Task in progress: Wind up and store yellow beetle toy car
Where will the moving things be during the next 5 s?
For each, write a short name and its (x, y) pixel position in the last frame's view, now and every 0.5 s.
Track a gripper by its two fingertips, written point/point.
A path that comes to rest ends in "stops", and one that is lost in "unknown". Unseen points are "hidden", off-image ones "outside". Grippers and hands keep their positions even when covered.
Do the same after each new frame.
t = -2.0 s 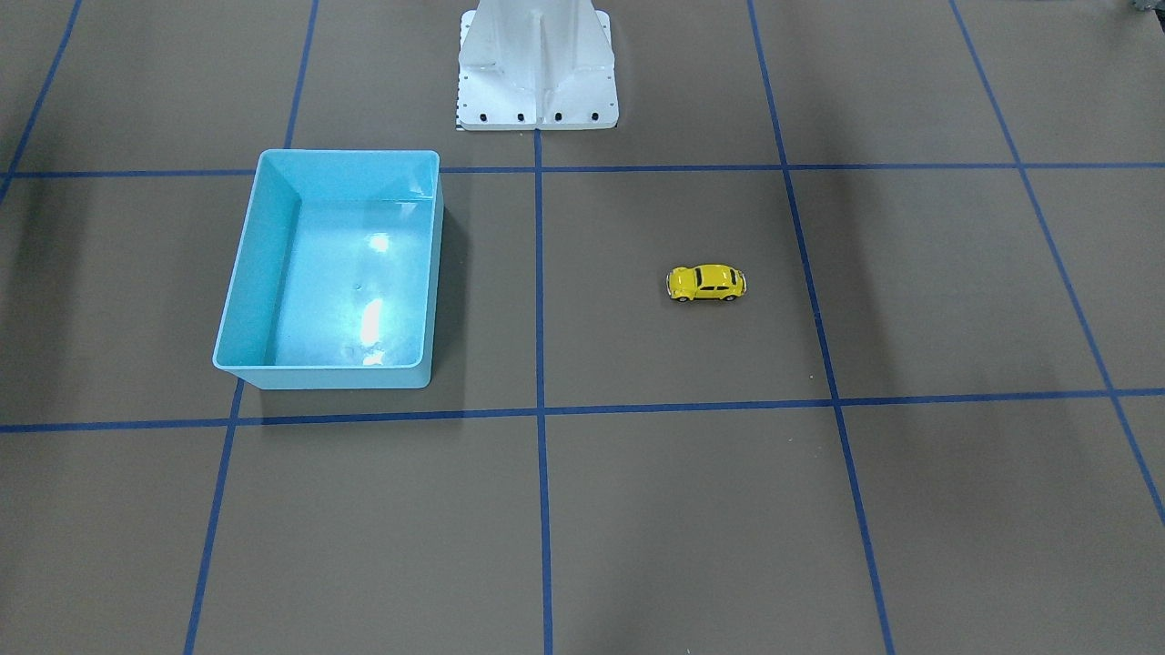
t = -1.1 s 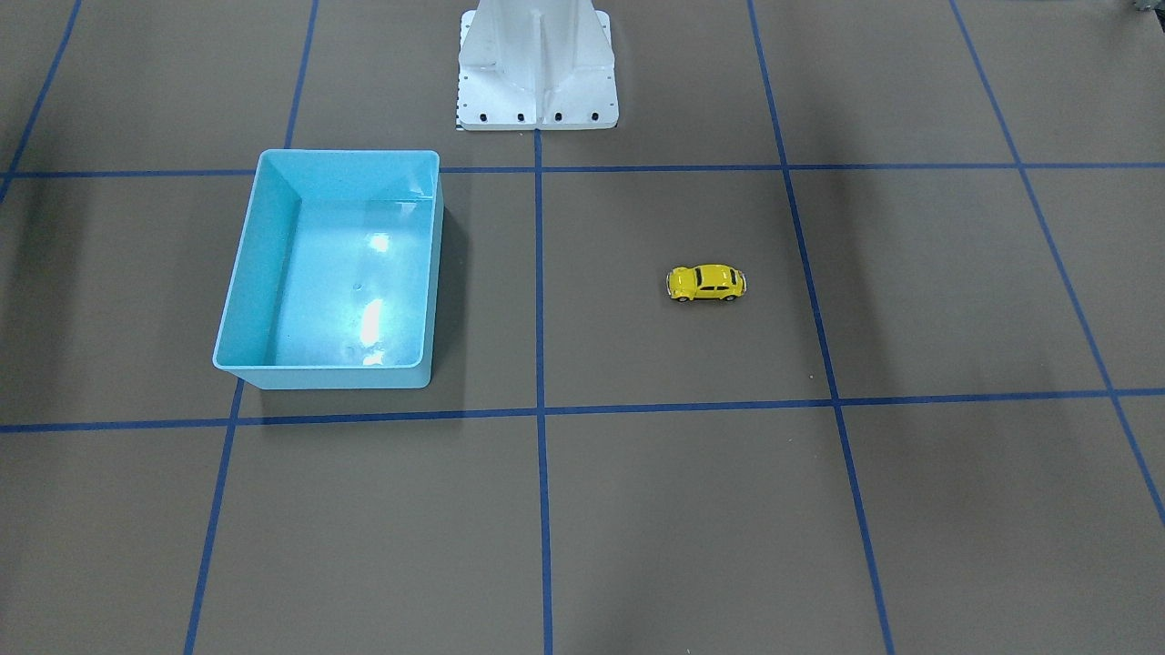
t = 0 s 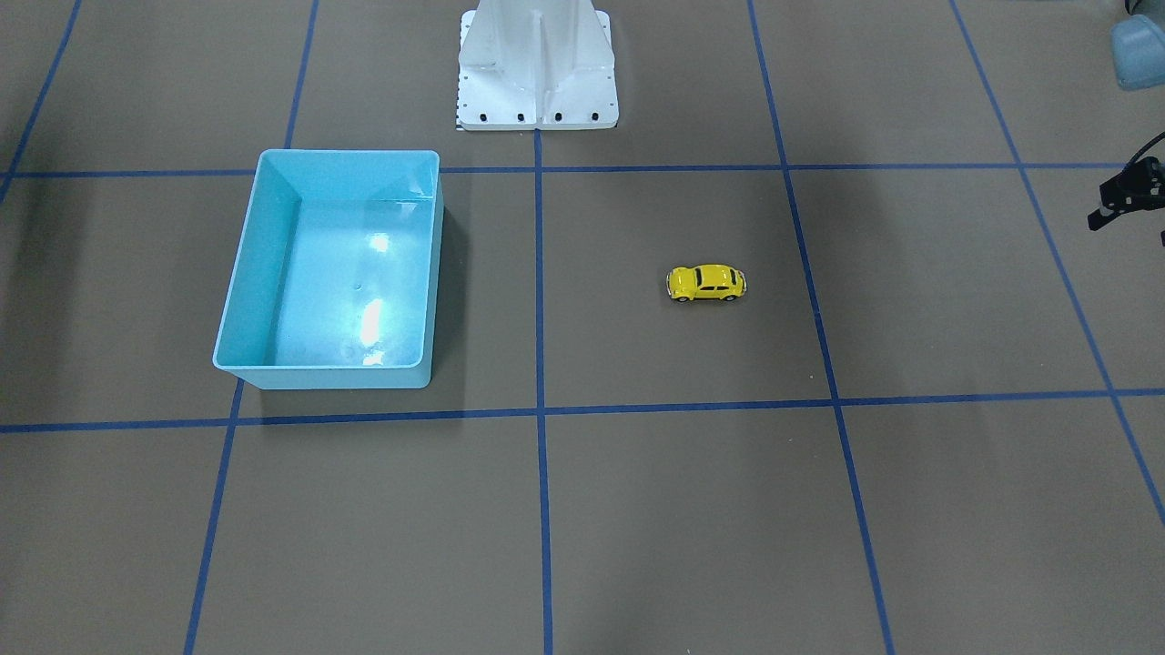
robot's left gripper: (1162, 241)/(1094, 226) (1068, 251)/(1001, 224) (926, 274)/(864, 239) (846, 286)/(794, 245) (753, 295)/(730, 241) (710, 315)/(705, 259) (682, 296)/(677, 244) (682, 294)/(677, 242) (682, 297)/(679, 250) (683, 303)/(679, 260) (687, 306)/(684, 266)

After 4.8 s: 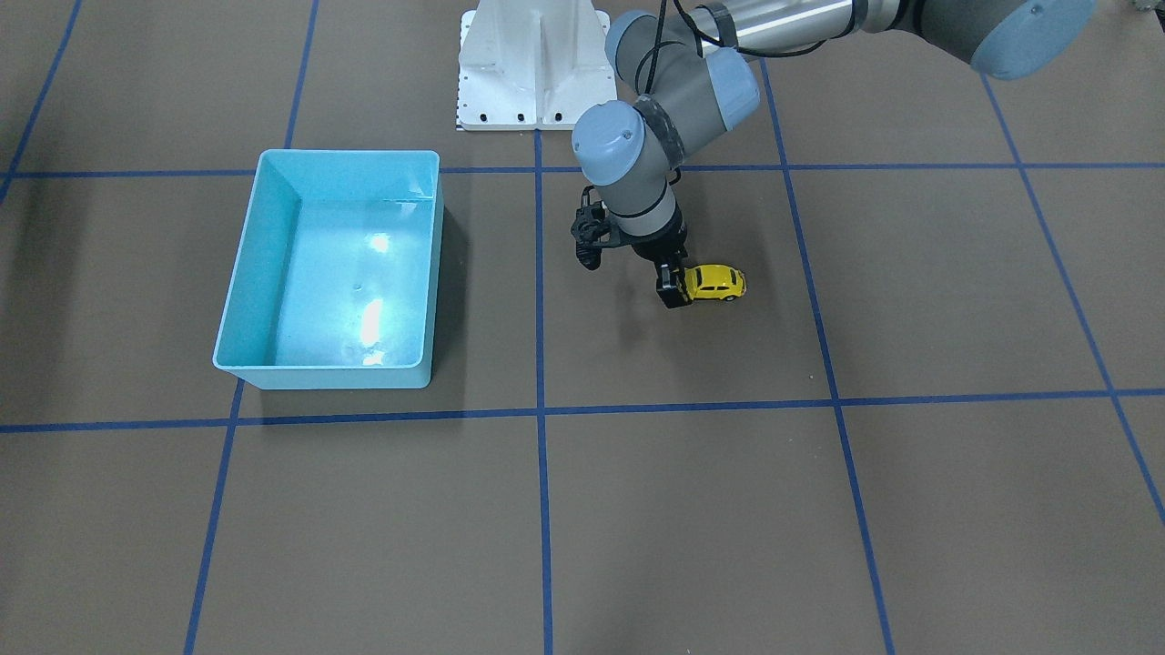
yellow beetle toy car: (706, 284) (715, 290) (724, 297) (724, 298) (729, 295) (740, 290) (751, 285) (763, 282) (775, 282) (787, 282) (803, 281)
robot's left gripper: (685, 305)/(681, 263) (691, 304)/(688, 272) (703, 313)/(698, 284) (715, 318)/(708, 289) (712, 308)/(706, 278) (731, 292)/(726, 261) (742, 296)/(737, 267) (757, 300)/(752, 271) (769, 299)/(765, 270) (776, 298)/(772, 270) (788, 298)/(783, 270)

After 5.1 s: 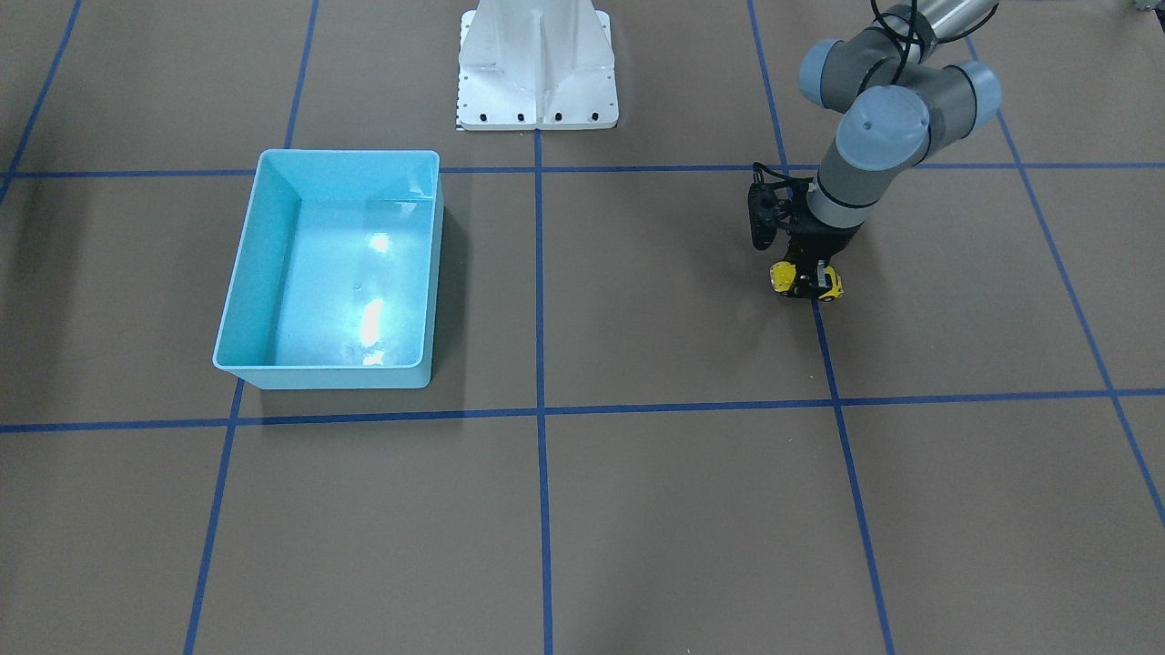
yellow beetle toy car: (806, 280) (821, 280) (837, 280) (852, 280) (863, 279) (875, 279) (887, 278) (901, 278) (872, 275) (816, 267) (663, 246)
robot's left gripper: (791, 297)/(787, 269) (805, 296)/(801, 269) (822, 297)/(819, 270) (838, 295)/(835, 269) (849, 294)/(846, 268) (861, 295)/(858, 268) (872, 291)/(869, 265) (882, 293)/(880, 266) (891, 294)/(888, 267) (905, 305)/(897, 257) (908, 305)/(900, 256)

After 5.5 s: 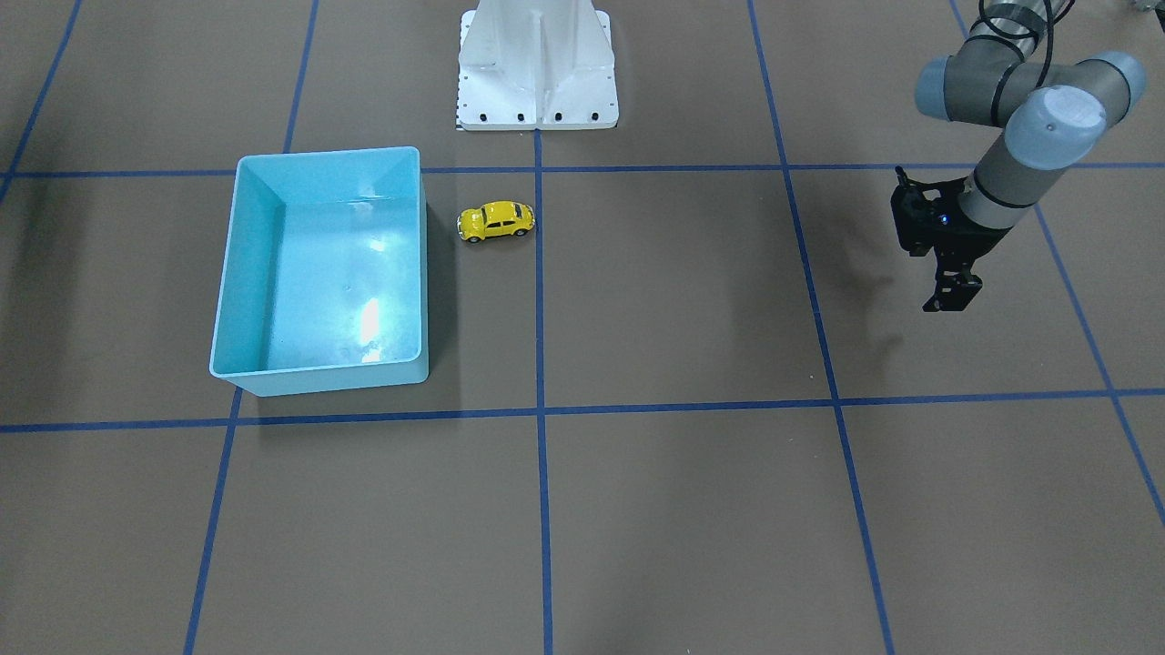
robot's left gripper: (925, 310)/(914, 260) (991, 310)/(959, 256) (1053, 294)/(988, 252) (1139, 271)/(1068, 247) outside/(1162, 234) outside outside stops
robot's right gripper: outside outside outside (22, 214)/outside (213, 148)/(126, 192) (364, 95)/(313, 150) (407, 100)/(395, 155) (461, 141)/(465, 192) (483, 166)/(490, 212) (488, 182)/(495, 228) (493, 194)/(499, 240)

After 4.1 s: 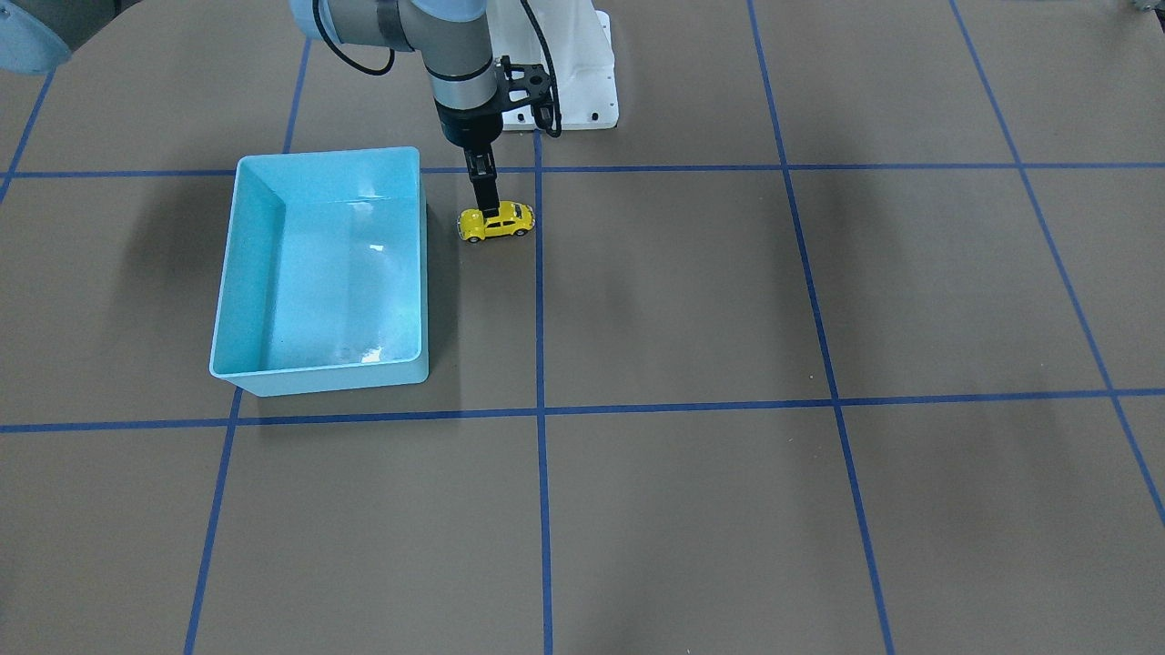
yellow beetle toy car: (495, 222) (495, 222) (496, 221) (499, 220) (502, 218) (506, 215) (509, 212) (438, 231) (342, 259) (331, 270) (348, 277)
robot's right gripper: (487, 171)/(494, 218) (488, 185)/(494, 231) (495, 196)/(500, 242) (501, 199)/(503, 244) (503, 206)/(504, 238) (531, 198)/(533, 220) (517, 195)/(518, 220) (366, 210)/(363, 238) (318, 239)/(314, 266) (351, 262)/(350, 287) (355, 259)/(354, 284)

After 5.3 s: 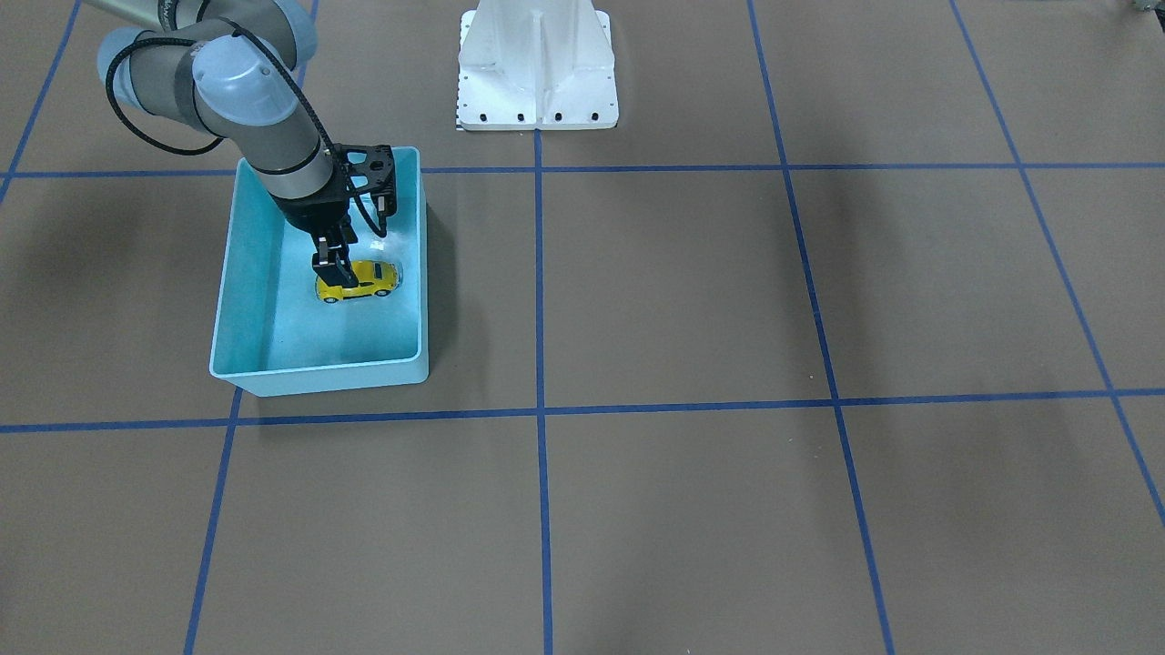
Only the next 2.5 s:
robot's right gripper: (355, 250)/(354, 287) (350, 222)/(339, 278) (256, 231)/(181, 285) outside outside outside

